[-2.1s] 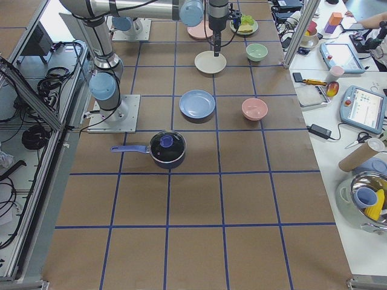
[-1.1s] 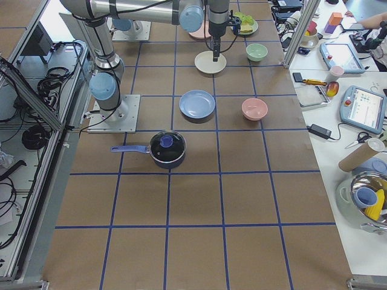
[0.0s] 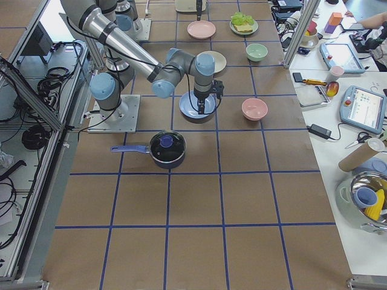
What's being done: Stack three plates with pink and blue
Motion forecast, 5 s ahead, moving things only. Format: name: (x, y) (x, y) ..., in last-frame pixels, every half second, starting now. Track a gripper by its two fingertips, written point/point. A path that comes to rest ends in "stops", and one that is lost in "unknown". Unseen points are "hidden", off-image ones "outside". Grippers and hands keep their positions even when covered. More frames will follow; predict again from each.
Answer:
blue plate: (197, 104) (197, 104) (197, 104) (197, 104) (195, 104) (195, 103) (198, 99) (201, 96) (203, 94) stops
pink plate: (201, 29) (201, 29) (201, 29) (201, 29) (201, 29) (202, 29) (202, 29) (203, 27) (205, 24) (207, 20) (211, 22)
robot's left gripper: (198, 13)/(198, 19) (198, 21)/(198, 25) (200, 25)/(200, 29) (202, 29)/(202, 34) (202, 32)/(202, 36) (202, 34)/(202, 38) (202, 36)/(203, 38) (202, 36)/(202, 37) (204, 33)/(204, 33) (207, 27)/(207, 27) (212, 24)/(212, 25)
robot's right gripper: (200, 99)/(200, 113) (195, 105)/(195, 118) (195, 109)/(195, 120) (195, 111)/(195, 123) (195, 116)/(195, 120) (196, 117)/(196, 118) (199, 111)/(199, 112) (203, 108)/(203, 109) (207, 106)/(207, 107) stops

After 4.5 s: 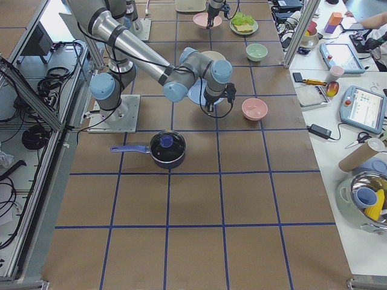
pink plate: (207, 20) (212, 22) (216, 24) (218, 33) (215, 39) (213, 45) (212, 50) (212, 53) (212, 56) stops
robot's left gripper: (207, 27)/(207, 27) (212, 24)/(212, 25) (217, 31)/(217, 32) (218, 42)/(218, 42) (216, 52)/(216, 52) (212, 55)/(212, 56) (211, 60)/(211, 61) (212, 64)/(212, 64) (212, 66)/(212, 66) stops

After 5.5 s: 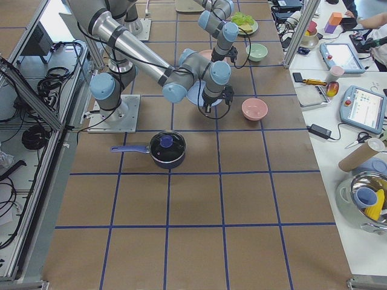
blue plate: (204, 93) (204, 93) (207, 84) (210, 74) (211, 68) (212, 62) stops
robot's left gripper: (211, 63)/(212, 70) (215, 48)/(216, 61) (221, 24)/(223, 36) (221, 2)/(223, 13) outside outside outside outside outside outside outside
robot's right gripper: (205, 107)/(205, 108) (205, 106)/(205, 107) (206, 99)/(206, 100) (207, 85)/(207, 85) (210, 72)/(210, 73) (209, 67)/(208, 67) (209, 65)/(209, 66) (210, 64)/(210, 66) (219, 54)/(218, 66) (225, 47)/(225, 59) (213, 41)/(214, 54)

